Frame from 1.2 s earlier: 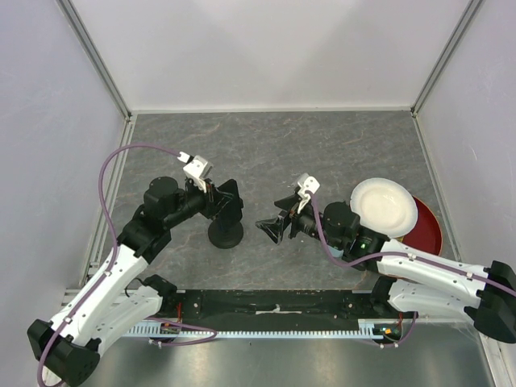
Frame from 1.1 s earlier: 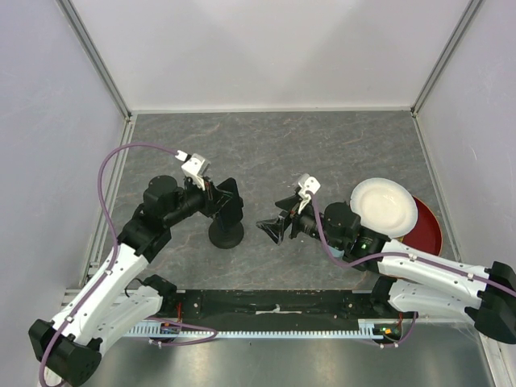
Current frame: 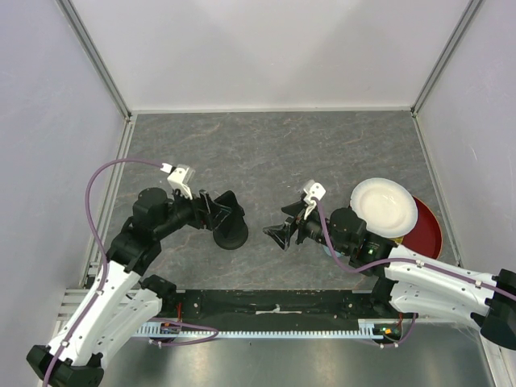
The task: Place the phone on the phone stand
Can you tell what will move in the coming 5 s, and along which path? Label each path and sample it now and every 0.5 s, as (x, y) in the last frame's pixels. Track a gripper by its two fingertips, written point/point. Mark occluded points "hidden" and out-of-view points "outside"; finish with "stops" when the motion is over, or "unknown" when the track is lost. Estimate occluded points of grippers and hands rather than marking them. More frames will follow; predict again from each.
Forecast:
black phone: (227, 210) (227, 210) (227, 210) (219, 199) (207, 183) (195, 167) (149, 119) (135, 110) (139, 110) stops
black phone stand with round base: (231, 228) (231, 228) (231, 228) (222, 220) (209, 208) (196, 196) (154, 148) (142, 138) (145, 136) stops
robot's left gripper: (213, 203)/(229, 208) (203, 204)/(220, 204) (197, 214)/(215, 209) (215, 202)/(226, 205) (224, 200)/(225, 201) (193, 161)/(193, 161) (143, 108)/(143, 108) (131, 100)/(131, 100) (133, 96)/(136, 96) (119, 85)/(141, 83) (139, 97)/(158, 94)
robot's right gripper: (264, 228)/(280, 209) (265, 230)/(281, 211) (271, 234)/(287, 213) (276, 235)/(292, 214) (276, 240)/(291, 217) (271, 247)/(283, 224) (269, 258)/(279, 236) (269, 245)/(280, 225) (262, 242)/(273, 225) (263, 239)/(275, 222) (295, 213)/(318, 204)

